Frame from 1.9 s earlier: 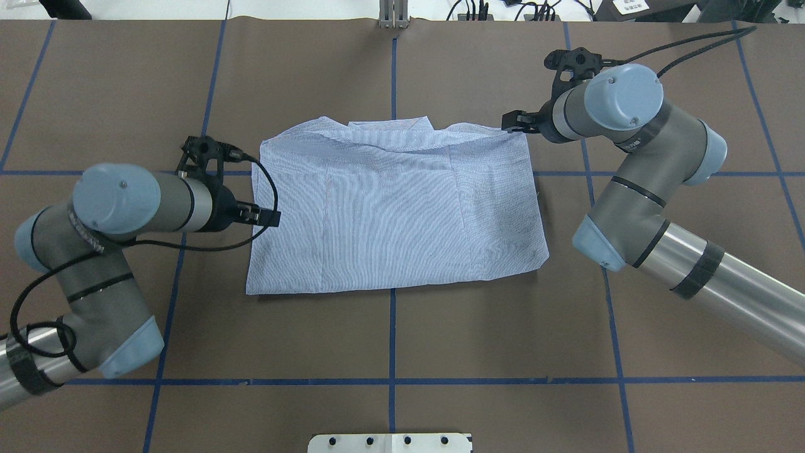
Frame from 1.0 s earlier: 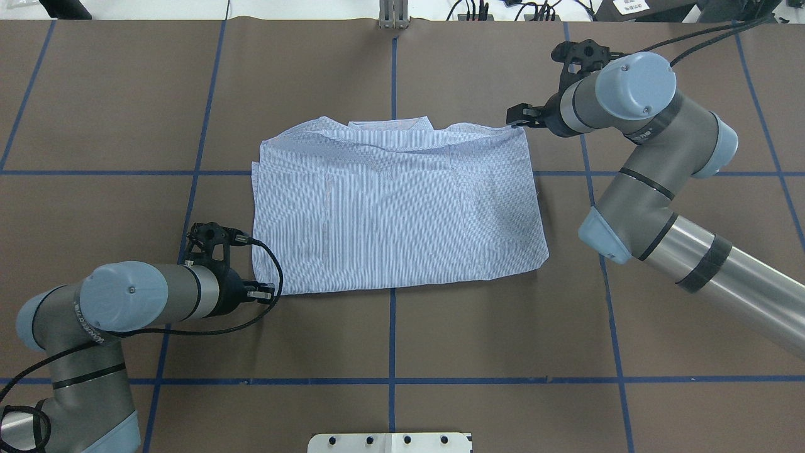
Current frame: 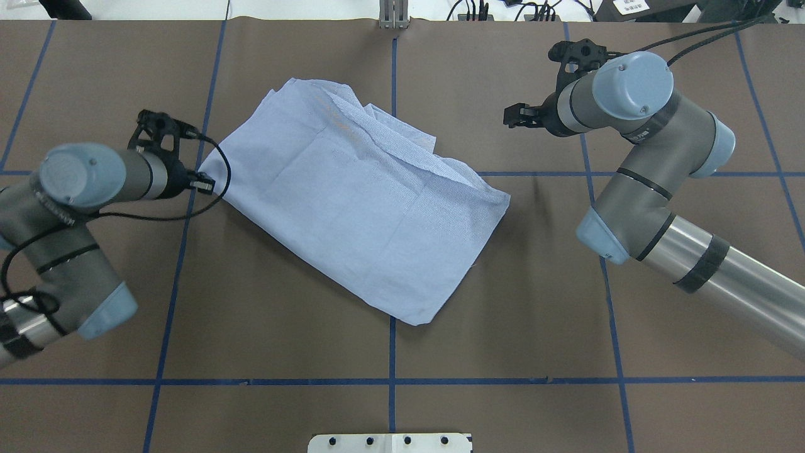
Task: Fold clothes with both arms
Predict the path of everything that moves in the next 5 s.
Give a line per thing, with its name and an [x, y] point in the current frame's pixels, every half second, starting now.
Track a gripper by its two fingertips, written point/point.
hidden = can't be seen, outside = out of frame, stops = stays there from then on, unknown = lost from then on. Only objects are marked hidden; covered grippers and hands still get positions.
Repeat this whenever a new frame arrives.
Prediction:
light blue striped shirt: [358, 196] [348, 187] [347, 180] [347, 172] stops
robot's left gripper: [207, 180]/[208, 180] [238, 90]/[239, 90] [277, 60]/[286, 62] [247, 78]/[284, 89] [222, 98]/[264, 109] [222, 102]/[264, 113] [223, 102]/[264, 114] [223, 104]/[265, 115] [224, 105]/[265, 116] [224, 105]/[266, 116] [230, 111]/[272, 120]
robot's right gripper: [510, 123]/[553, 128] [503, 124]/[546, 129] [480, 139]/[524, 146] [438, 171]/[484, 186] [411, 219]/[447, 244] [408, 244]/[438, 266] [409, 247]/[434, 265] [411, 250]/[438, 269] [411, 257]/[426, 268] [411, 260]/[420, 267] [420, 249]/[420, 249]

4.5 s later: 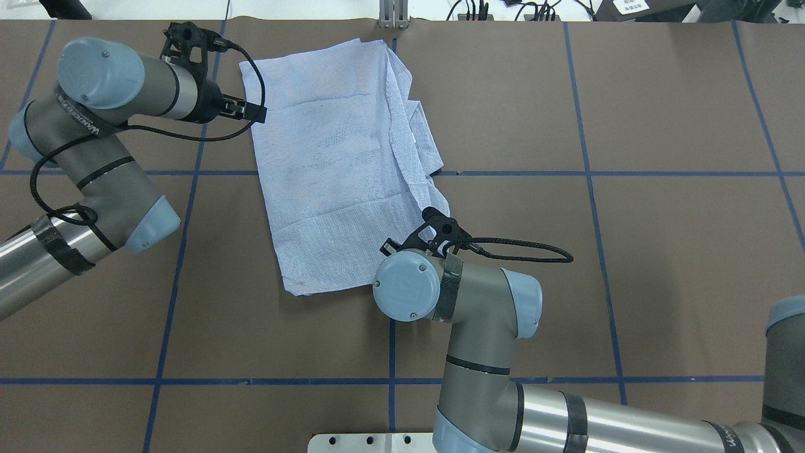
light blue striped shirt: [347, 170] [353, 169] [361, 181] [366, 190] [367, 191] [367, 191] [367, 191] [377, 218] [381, 229] [377, 218] [371, 202]
robot's left gripper: [224, 105]/[266, 116] [232, 112]/[273, 121] [260, 185]/[302, 187] [291, 307]/[331, 298] [309, 339]/[331, 327] [323, 338]/[344, 325] [330, 330]/[343, 321] [345, 325]/[346, 324] [347, 344]/[348, 343] [319, 263]/[320, 262] [311, 169]/[312, 169]
robot's right gripper: [413, 261]/[419, 266] [422, 247]/[422, 248] [449, 263]/[450, 264] [448, 278]/[449, 278] [447, 280]/[448, 280] [447, 281]/[448, 281] [447, 281]/[447, 281] [445, 306]/[446, 306] [458, 349]/[459, 350] [453, 276]/[454, 277] [414, 183]/[415, 184]

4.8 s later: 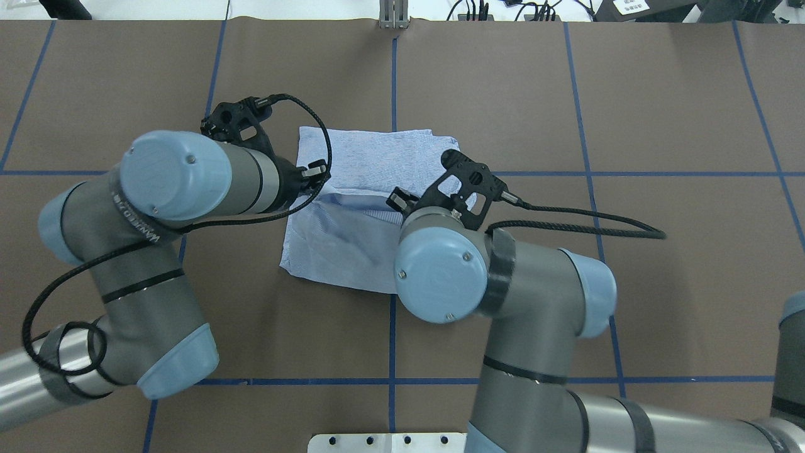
light blue striped shirt: [375, 211] [365, 187] [357, 163] [365, 154] stops
robot's left gripper: [313, 191]/[314, 190] [307, 143]/[307, 143] [305, 91]/[305, 91] [314, 67]/[321, 66] [292, 78]/[334, 74] [186, 105]/[236, 117] [61, 119]/[115, 134] outside outside outside outside
robot's right gripper: [426, 211]/[427, 211] [399, 158]/[400, 158] [409, 135]/[409, 136] [414, 122]/[428, 130] [424, 102]/[467, 118] [550, 99]/[601, 103] [742, 117]/[794, 107] outside outside outside outside

